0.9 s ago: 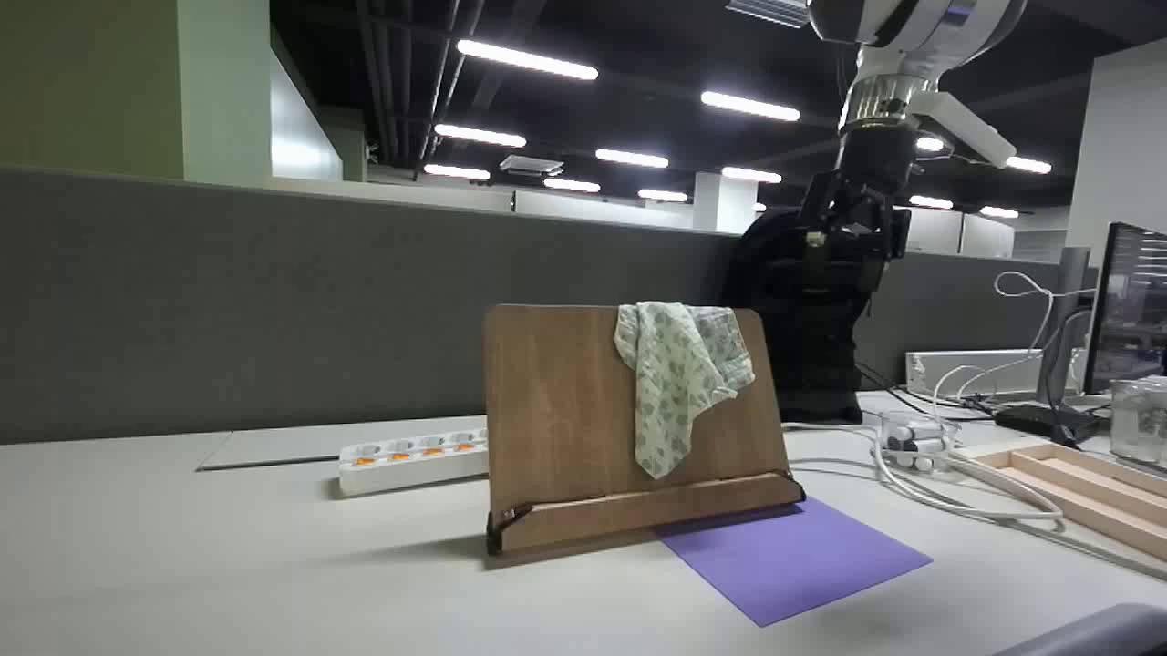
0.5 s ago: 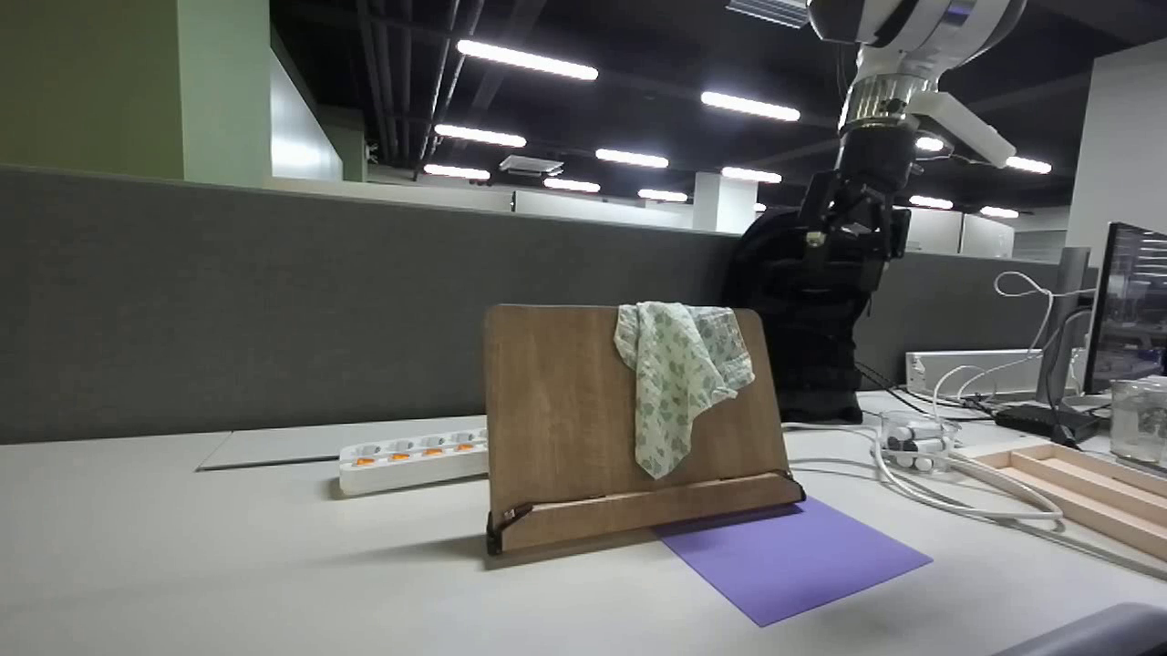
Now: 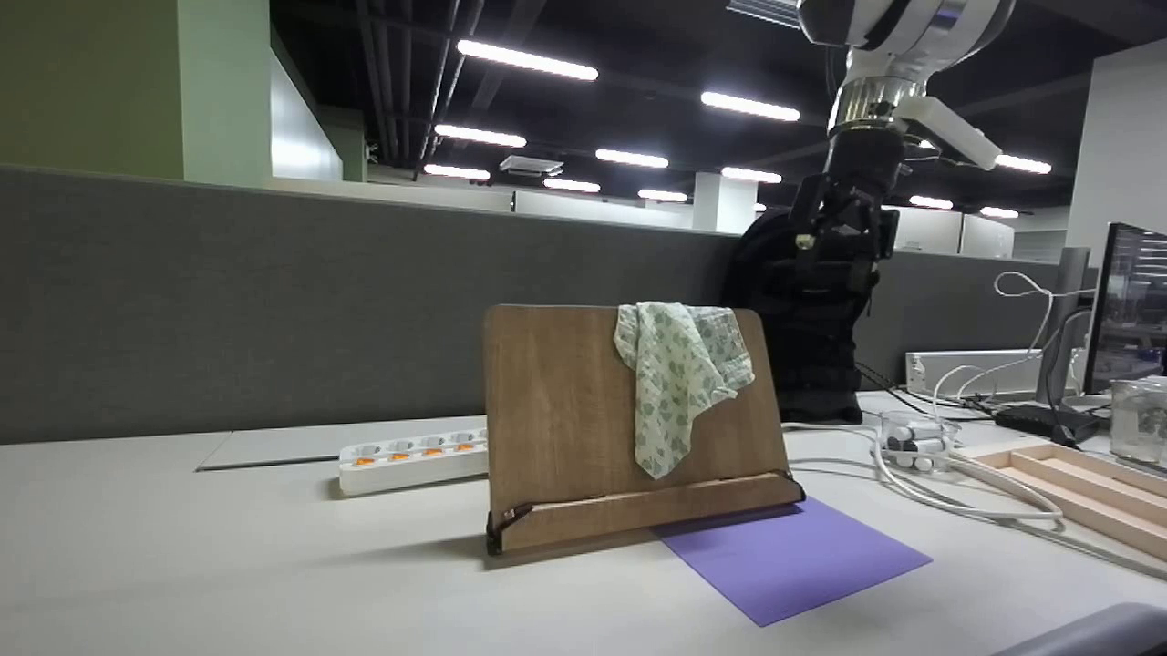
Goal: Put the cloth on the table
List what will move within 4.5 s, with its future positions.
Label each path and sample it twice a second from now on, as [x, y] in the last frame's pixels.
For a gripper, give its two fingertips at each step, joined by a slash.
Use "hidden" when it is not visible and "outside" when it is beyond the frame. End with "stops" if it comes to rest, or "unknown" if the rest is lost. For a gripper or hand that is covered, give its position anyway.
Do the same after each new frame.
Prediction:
green patterned cloth: [678, 375] [678, 375] [678, 375] [677, 374] [700, 340] [785, 320] [826, 348] [821, 403] [821, 432] [831, 453]
gripper: [854, 290]/[808, 273] [762, 301]/[717, 297] [709, 321]/[671, 322] [684, 326]/[667, 326] [698, 299]/[697, 299] [800, 261]/[799, 261] [833, 301]/[832, 300] [822, 355]/[821, 354] [816, 391]/[811, 389] [820, 381]/[785, 366]

